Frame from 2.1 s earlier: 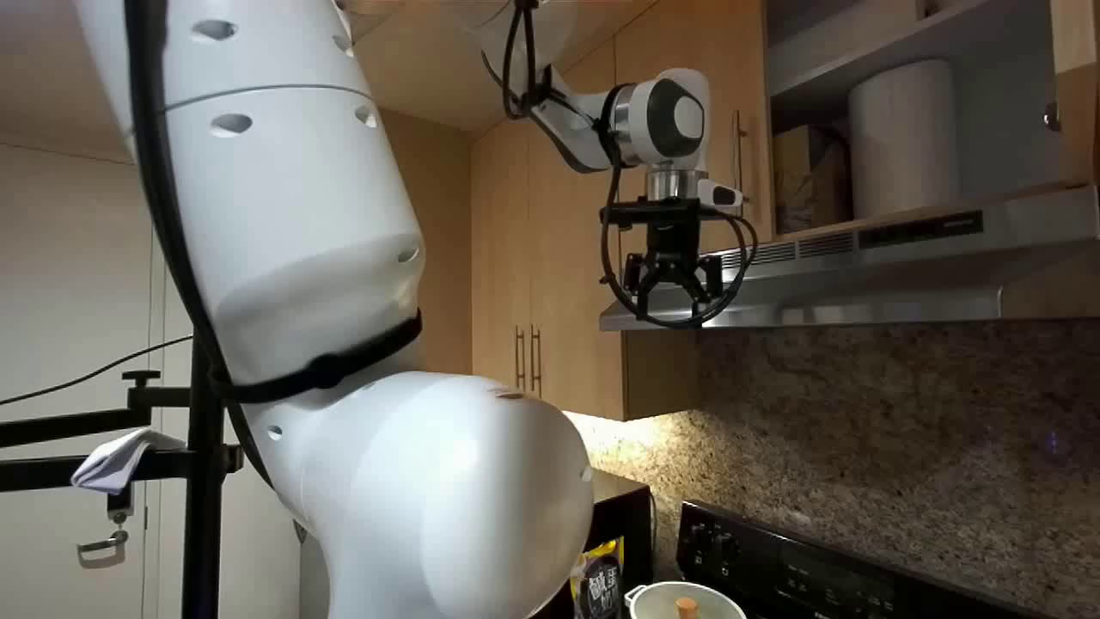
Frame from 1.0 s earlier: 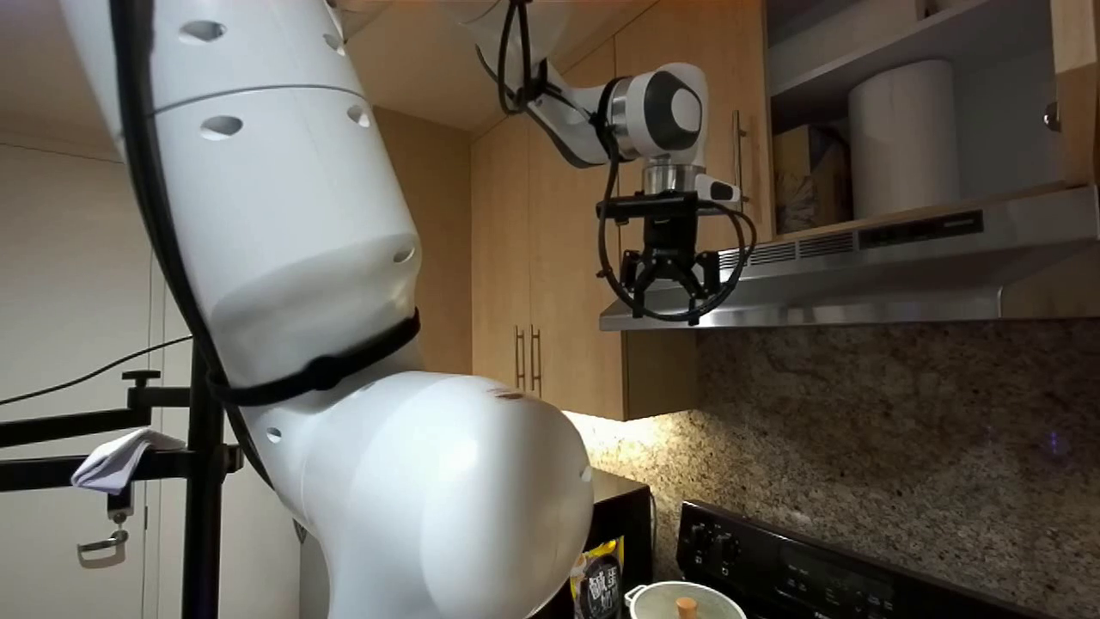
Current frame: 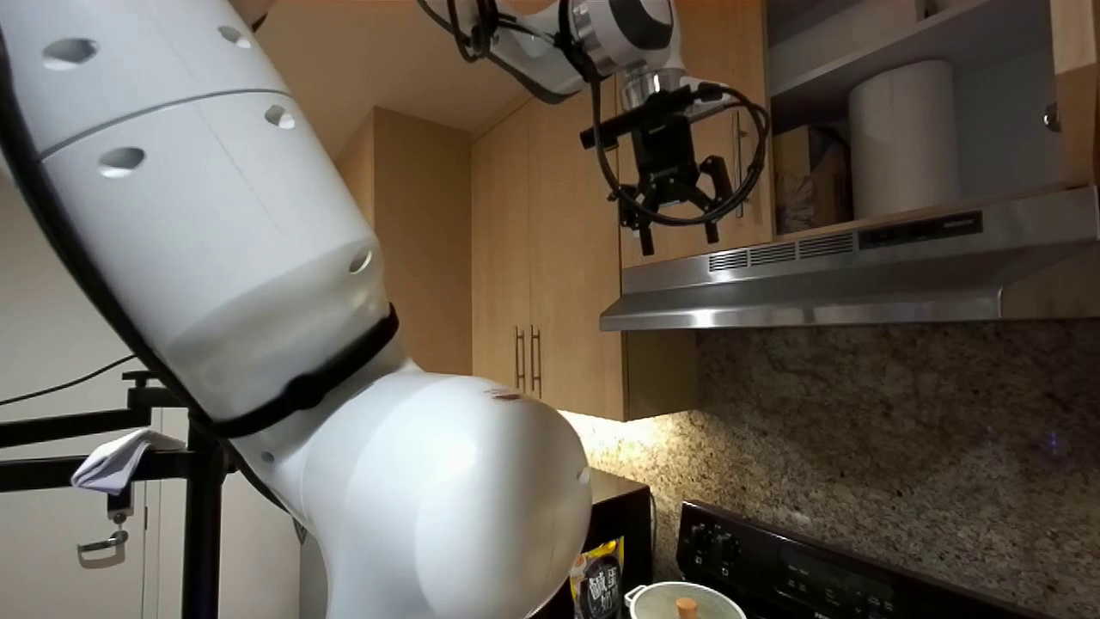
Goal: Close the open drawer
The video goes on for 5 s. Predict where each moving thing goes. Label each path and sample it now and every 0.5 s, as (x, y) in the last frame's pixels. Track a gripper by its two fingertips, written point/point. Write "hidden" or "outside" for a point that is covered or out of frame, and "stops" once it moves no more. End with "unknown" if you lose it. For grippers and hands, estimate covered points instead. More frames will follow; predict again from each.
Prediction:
wooden cabinet door with metal handle: (1076, 76) (1076, 76) (1076, 76) (1076, 76) (1076, 76) (1076, 76) (1076, 76) (1076, 76) (1062, 75) (1047, 73) (1031, 73)
gripper: (712, 244)/(653, 256) (733, 186)/(671, 206) (733, 191)/(671, 210) (752, 137)/(688, 164) (798, 47)/(724, 98) outside/(756, 18) outside outside outside outside outside

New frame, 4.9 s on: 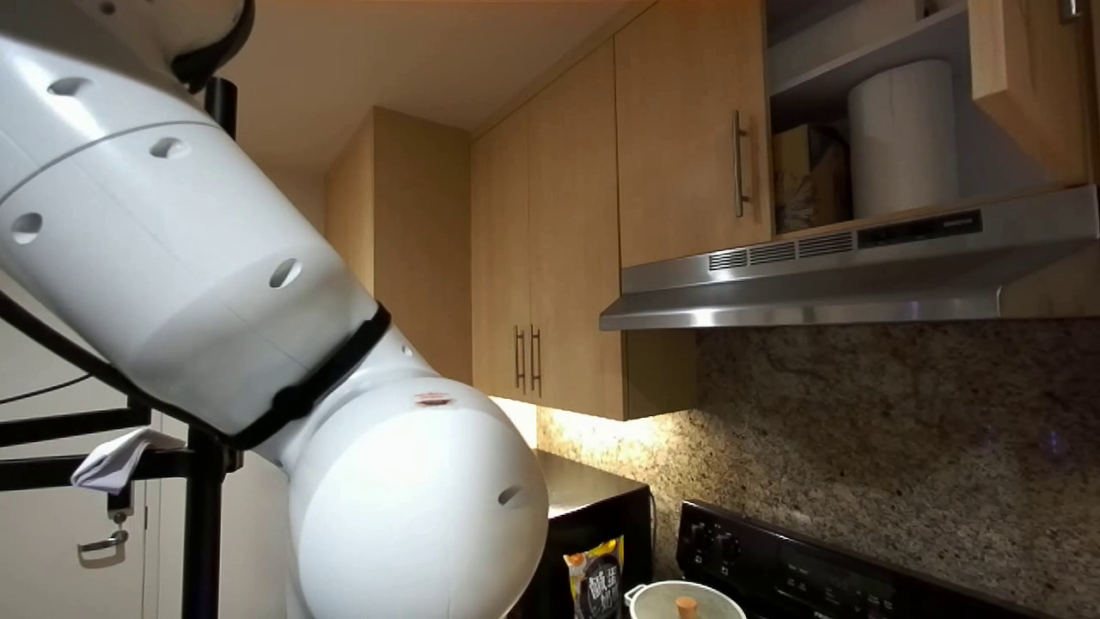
wooden cabinet door with metal handle: (1035, 72) (1008, 76) (987, 80) (961, 84) (939, 91) (926, 94) (920, 95) stops
gripper: outside outside outside outside outside outside/(748, 3) outside/(734, 8) outside outside outside outside

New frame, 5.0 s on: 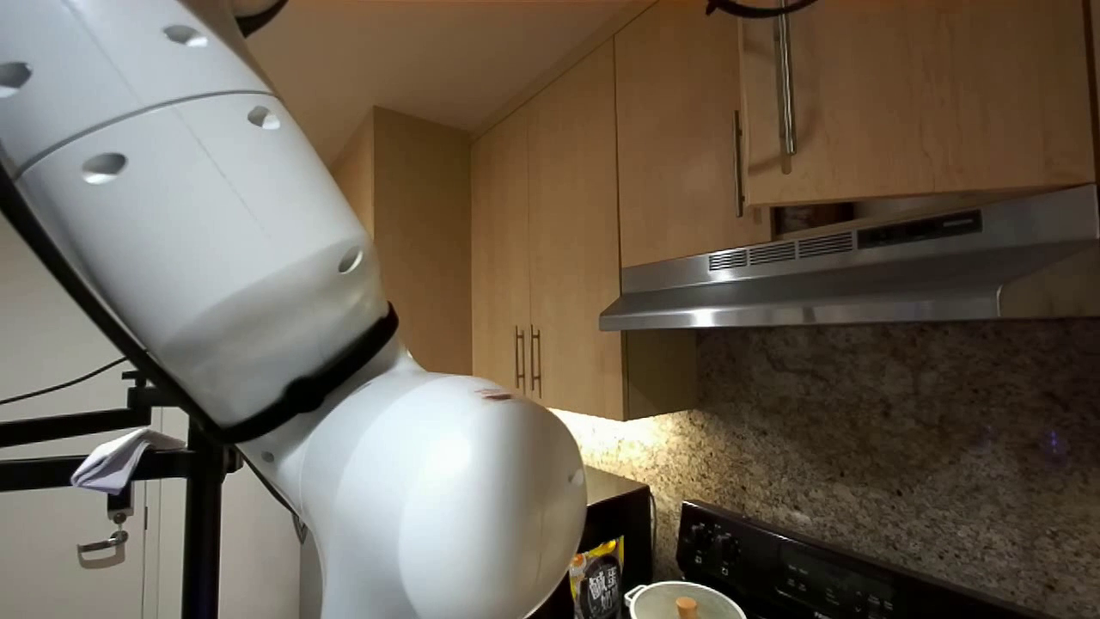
gripper: outside outside outside/(754, 7) (813, 10)/(754, 27) (807, 33)/(752, 51) (807, 56)/(753, 71) (803, 77)/(751, 87) (809, 66)/(756, 78) (833, 56)/(775, 72) (822, 126)/(761, 141) (798, 171)/(729, 193)

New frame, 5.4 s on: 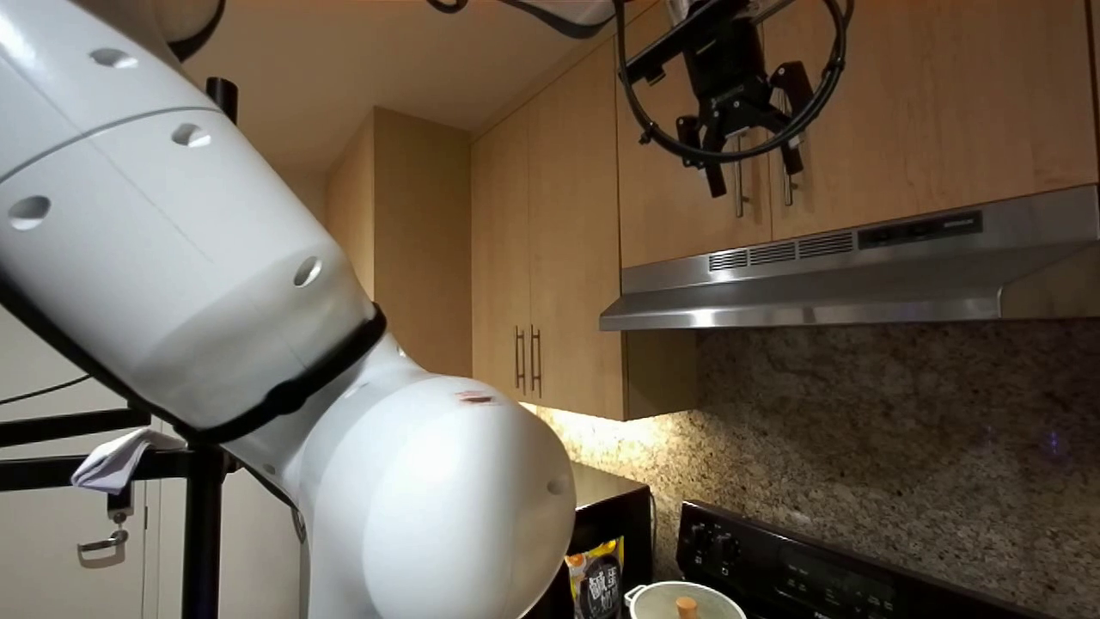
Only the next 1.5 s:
gripper: (793, 174)/(725, 196) (793, 186)/(724, 207) (778, 253)/(708, 266) (769, 323)/(709, 327)

